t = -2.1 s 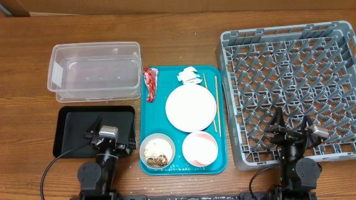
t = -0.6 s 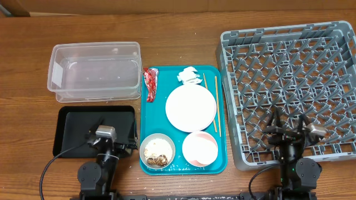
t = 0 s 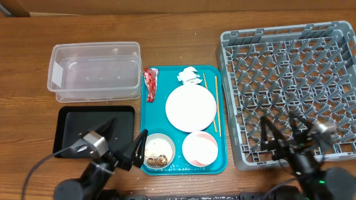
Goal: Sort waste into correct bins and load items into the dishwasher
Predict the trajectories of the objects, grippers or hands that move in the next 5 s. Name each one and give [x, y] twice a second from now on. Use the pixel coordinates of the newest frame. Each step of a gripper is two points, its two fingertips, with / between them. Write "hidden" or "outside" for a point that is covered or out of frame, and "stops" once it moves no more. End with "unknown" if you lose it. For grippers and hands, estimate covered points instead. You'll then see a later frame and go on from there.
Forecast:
white cup: [203, 150] [203, 150] [204, 146] [206, 143] [207, 139] [204, 117] [200, 95] [200, 91] [214, 94] [244, 106] [257, 128]
pink bowl: [200, 149] [200, 149] [204, 151] [207, 153] [211, 155] stops
robot's left gripper: [118, 114]/[145, 129] [134, 105]/[156, 116] [166, 131]/[193, 143] [190, 135]/[207, 144] [196, 138]/[197, 138] [189, 92]/[189, 92] [193, 87]/[193, 87] [193, 87]/[193, 87] [193, 86]/[195, 88] [177, 87]/[193, 89] [168, 87]/[187, 95]
robot's right gripper: [263, 114]/[291, 110] [255, 85]/[279, 90] [252, 84]/[275, 93] [253, 91]/[276, 101] [257, 92]/[276, 100] [238, 100]/[250, 95] [211, 105]/[217, 87] [196, 99]/[201, 81] [198, 95]/[204, 84] [246, 118]/[267, 118] [252, 125]/[276, 129]

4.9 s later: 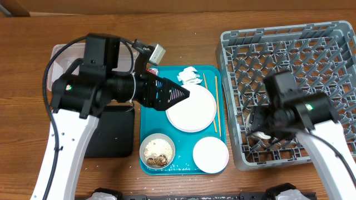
white cup: [258, 126] [253, 134] hidden hidden hidden hidden hidden [253, 134] stops
pink bowl: [211, 155] [211, 155] [211, 155] [211, 155] [206, 155] [201, 144] [228, 108] [294, 61] [320, 64] [311, 71] [298, 83]
robot's left gripper: [170, 86]/[188, 93] [163, 89]/[184, 98] [100, 103]/[135, 97] [55, 132]/[93, 114] [61, 124]/[99, 107] [66, 119]/[104, 102] stops
robot's right gripper: [253, 126]/[276, 130] [242, 126]/[271, 129] [211, 124]/[235, 117] [209, 144]/[222, 138] [211, 151]/[222, 145] [212, 144]/[212, 144] [251, 104]/[251, 104] [313, 83]/[313, 83] [331, 80]/[331, 80] [320, 84]/[320, 84] [296, 86]/[312, 89]

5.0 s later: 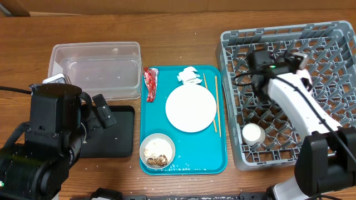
pink bowl: [298, 83] [287, 90] [287, 90] [287, 90] [287, 90] [287, 90] [287, 90] [287, 90] hidden hidden [288, 92]
pale pink plate: [191, 108] [191, 108] [191, 108] [191, 108] [174, 117] [176, 101] [228, 52] [276, 45] [280, 44] [275, 48] [271, 52]
wooden chopstick: [210, 103] [210, 103] [210, 103] [210, 103] [204, 103] stops
robot's right gripper: [296, 86]/[312, 89] [240, 80]/[261, 81] [196, 116]/[213, 119] [187, 123]/[203, 131] [197, 131]/[197, 131] [202, 109]/[202, 109] [260, 69]/[260, 69] [306, 62]/[306, 62] [297, 64]/[297, 64] [278, 66]/[298, 68] [197, 95]/[215, 91]

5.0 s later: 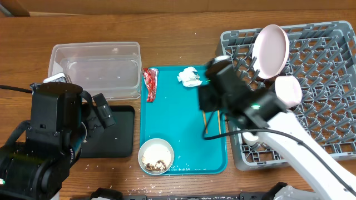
wooden chopstick: [202, 104] [202, 104] [193, 106] [191, 105] [193, 109] [207, 104] [229, 76] [239, 68] hidden hidden hidden
wooden chopstick: [218, 106] [218, 106] [218, 106] [218, 106] [218, 106] [218, 106] [218, 106] [218, 106] [218, 106] [215, 107] [209, 109]
robot's right gripper: [197, 95]/[215, 91] [203, 104]/[214, 101] [200, 115]/[203, 114] [191, 112]/[202, 110] [189, 113]/[192, 114] [203, 115]/[203, 115] [234, 73]/[234, 73] [227, 95]/[239, 91] [193, 105]/[208, 100] [208, 105]/[221, 102] [205, 112]/[211, 110]

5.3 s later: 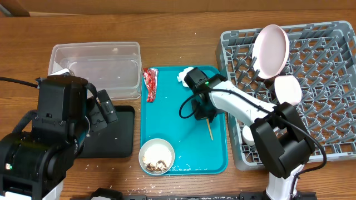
wooden chopstick: [205, 111] [229, 84] [236, 81] hidden hidden hidden hidden hidden hidden hidden hidden
robot's left gripper: [69, 117]/[106, 101] [69, 117]/[106, 101] [70, 116]/[107, 101] [70, 116]/[107, 100] [70, 116]/[107, 100] [70, 116]/[107, 100] [70, 116]/[107, 100] [70, 116]/[107, 100] [86, 103]/[119, 86] [168, 80]/[191, 78] [180, 83]/[195, 83]
robot's right gripper: [208, 115]/[208, 115] [231, 76]/[231, 76] [237, 83]/[250, 81] [235, 76]/[270, 68] [279, 118]/[323, 110] [263, 111]/[297, 110] [255, 114]/[285, 113] stops

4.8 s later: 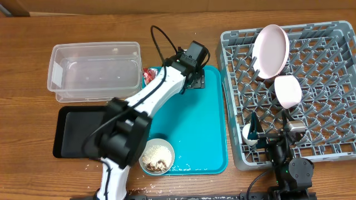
red wrapper: [150, 84] [150, 84] [150, 84] [150, 84] [150, 84] [151, 84] [145, 78] [129, 66] [126, 71] stops
robot's left gripper: [176, 80]/[197, 80] [183, 83]/[183, 83] [116, 66]/[132, 61] [146, 69]/[170, 68] [148, 89]/[163, 88] [150, 86]/[159, 86] [161, 79]/[161, 79] [117, 68]/[133, 60] [144, 91]/[161, 88] [171, 144]/[185, 146] [170, 159]/[180, 160]

